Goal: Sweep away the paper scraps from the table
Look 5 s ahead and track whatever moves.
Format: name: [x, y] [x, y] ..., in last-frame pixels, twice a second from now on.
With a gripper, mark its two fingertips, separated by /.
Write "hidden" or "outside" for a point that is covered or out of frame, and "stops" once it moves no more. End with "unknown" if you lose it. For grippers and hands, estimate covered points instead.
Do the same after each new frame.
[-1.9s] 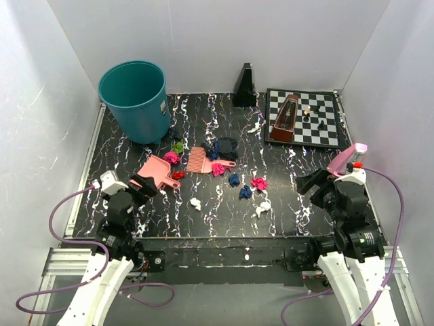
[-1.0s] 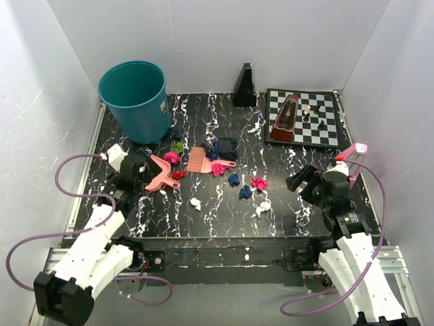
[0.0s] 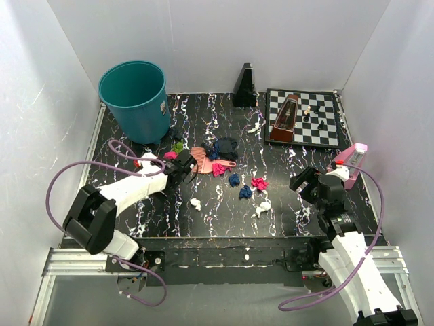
crumpled magenta paper scrap: [219, 169] [219, 169] [219, 169] [219, 169] [219, 169] [219, 169] [219, 169] [218, 174] [216, 180] [216, 180] [214, 187]
blue paper scrap: [234, 180] [234, 180] [234, 180] [234, 180] [234, 180] [234, 180] [234, 180] [234, 181] [234, 182] [234, 182] [233, 190]
large dark paper scrap: [226, 147] [226, 147] [226, 147] [226, 147] [226, 147] [226, 147] hidden hidden hidden [235, 147] [233, 146]
robot's left gripper: [162, 194]/[174, 180] [166, 188]/[175, 177] [168, 184]/[173, 180] [153, 188]/[168, 178] [160, 180]/[178, 172] [167, 174]/[186, 168] [179, 166]/[198, 163] stops
robot's right gripper: [293, 178]/[310, 189] [293, 179]/[310, 189] [279, 179]/[294, 185] [235, 160]/[245, 157] [211, 153]/[218, 152] [215, 154]/[222, 154] [227, 162]/[235, 161] [219, 176]/[226, 173] [221, 168]/[228, 165] [222, 160]/[229, 157] [222, 183]/[229, 179]

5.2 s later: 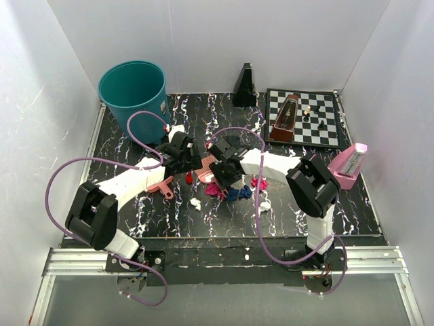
robot's left gripper: [178, 167]/[197, 164] [179, 167]/[198, 164] [179, 165]/[198, 162] [178, 165]/[198, 161] [178, 165]/[197, 162] [177, 166]/[197, 162] [178, 168]/[198, 165] [171, 169]/[194, 165] [184, 177]/[202, 160] [196, 188]/[203, 166] [202, 176]/[202, 174]
robot's right gripper: [222, 187]/[230, 183] [222, 184]/[233, 179] [219, 186]/[228, 181] [215, 183]/[225, 178] [216, 184]/[225, 180] [221, 184]/[226, 182] [215, 179]/[219, 177] [215, 181]/[219, 179] [219, 177]/[223, 176] [220, 172]/[224, 171] [219, 176]/[222, 174]

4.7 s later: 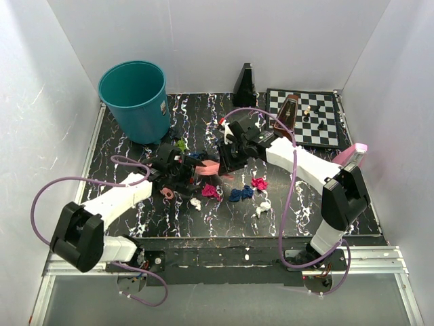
pink hand brush: [212, 169] [210, 172] [210, 175] [207, 177] [204, 178] [204, 178] [204, 178] [204, 178] [208, 181] [213, 179] [235, 156]
robot's left gripper: [199, 186]/[204, 166] [201, 174]/[201, 172] [200, 172]/[200, 170] [198, 167]/[199, 165] [201, 178]/[202, 176] [200, 178]/[201, 176] [201, 178]/[201, 176] [201, 178]/[202, 176] [202, 178]/[203, 176] [192, 174]/[198, 152] [170, 154]/[183, 140]
robot's right gripper: [219, 173]/[223, 172] [215, 180]/[230, 174] [219, 178]/[234, 172] [222, 183]/[236, 169] [213, 187]/[222, 169] [214, 185]/[219, 174] [216, 186]/[218, 180] [217, 183]/[219, 180] [217, 183]/[219, 180] [222, 179]/[222, 178] [246, 158]/[246, 157]

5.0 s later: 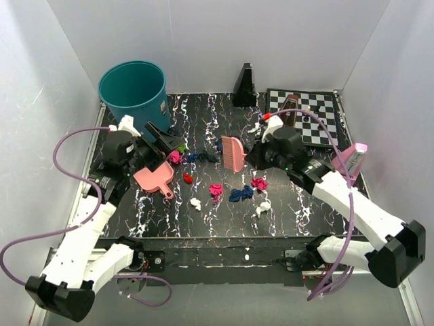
pink hand brush: [236, 154] [241, 155] [244, 155] [247, 156] [250, 158] [250, 160] [239, 166] [196, 167] [177, 167] [183, 176] [203, 179]
pink dustpan: [155, 177] [155, 177] [155, 177] [155, 177] [155, 177] [155, 177] [150, 172] [146, 176] [155, 186] [156, 185] [157, 184]
round magenta paper scrap: [175, 157] [175, 157] [175, 157] [175, 157] [175, 157] [175, 157] [175, 157] [175, 157] [175, 157] [189, 151] [196, 149]
crumpled magenta paper scrap: [216, 192] [216, 192] [216, 192] [216, 192] [216, 192] [216, 192] [216, 192] [216, 192] [216, 192] [216, 192] [225, 186]
green paper scrap: [180, 145] [180, 145] [180, 145] [180, 145] [180, 145] [180, 145] [180, 145] [180, 145] [180, 145] [186, 142] [189, 140]
robot's left gripper: [169, 154]/[182, 140] [160, 154]/[176, 143] [153, 161]/[171, 150] [138, 189]/[155, 172] [150, 203]/[165, 186] [156, 198]/[172, 184] [161, 194]/[167, 189] [136, 185]/[142, 180] [132, 184]/[139, 178] [137, 181]/[143, 176] [136, 180]/[142, 176]
robot's right gripper: [247, 157]/[247, 156] [255, 156]/[256, 156] [258, 156]/[258, 156] [261, 159]/[262, 159] [264, 160]/[264, 160] [265, 161]/[266, 161] [258, 168]/[258, 168] [212, 161]/[212, 162] [185, 160]/[185, 160] [215, 147]/[215, 147] [202, 189]/[202, 189]

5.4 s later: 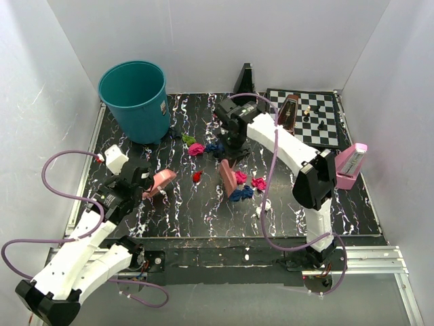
pink hand brush: [229, 176] [233, 165] [238, 154] [242, 153] [239, 157] [238, 159] [238, 161] [239, 164] [238, 163] [222, 153] [196, 135]
pink dustpan: [159, 183] [162, 182] [164, 180] [178, 176] [187, 176] [187, 177] [187, 177] [186, 177] [185, 174] [166, 158] [144, 144]
red paper scrap: [197, 177] hidden hidden hidden hidden hidden hidden hidden hidden hidden [239, 160]
robot's left gripper: [140, 178]/[146, 174] [138, 178]/[144, 174] [141, 177]/[147, 173] [165, 169]/[171, 167] [168, 187]/[191, 184] [172, 193]/[195, 194] [173, 196]/[195, 196] [175, 193]/[189, 193] [179, 193]/[185, 193] [166, 171]/[173, 169] [143, 170]/[149, 168]
robot's right gripper: [232, 165]/[232, 165] [204, 160]/[205, 160] [231, 151]/[231, 151] [250, 148]/[251, 148] [250, 151]/[250, 151] [251, 155]/[252, 155] [255, 158]/[255, 158] [254, 160]/[254, 160] [254, 160]/[254, 160] [243, 150]/[243, 150] [206, 130]/[206, 130]

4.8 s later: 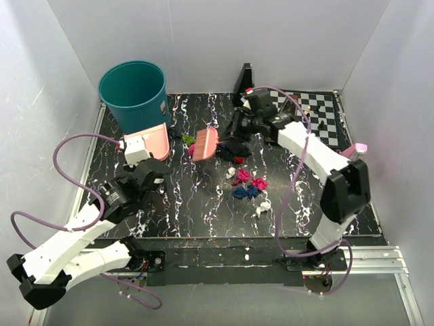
pink hand brush: [207, 143] [183, 126] [188, 134] [202, 145] [217, 159] [216, 156] [200, 140] [215, 140] [238, 150] [281, 190] [280, 211]
pink dustpan: [149, 145] [138, 143] [144, 145] [152, 148] [156, 149] [149, 149] [147, 150] [154, 153] [164, 157] [176, 161] [174, 160]
round magenta paper scrap: [196, 149] [196, 149] [196, 149] [197, 155] [198, 158] [198, 158] [202, 159] [217, 160] [224, 162] [220, 162] [220, 162]
green paper scrap: [189, 140] [189, 141] [191, 142] hidden hidden [209, 150] [211, 149] [214, 147] stops
small navy paper scrap: hidden [212, 147] [212, 147] hidden hidden hidden [218, 152] hidden hidden [227, 147] [227, 147]
small black paper scrap: [174, 134] hidden hidden hidden [201, 143] [201, 143] hidden hidden hidden [220, 137] [220, 137]
robot's left gripper: [148, 170]/[155, 168] [140, 170]/[146, 167] [143, 171]/[150, 169] [149, 172]/[156, 171] [151, 174]/[158, 174] [140, 175]/[147, 175] [143, 175]/[149, 175] [145, 176]/[151, 176] [154, 179]/[161, 179] [165, 184]/[172, 184] [164, 181]/[170, 182]
robot's right gripper: [220, 139]/[221, 139] [195, 123]/[195, 123] [201, 132]/[202, 133] [219, 129]/[220, 129] [237, 156]/[238, 156] [231, 158]/[231, 158] [202, 130]/[203, 130] [220, 147]/[220, 147] [242, 134]/[242, 134] [291, 183]/[292, 184] [281, 200]/[282, 200]

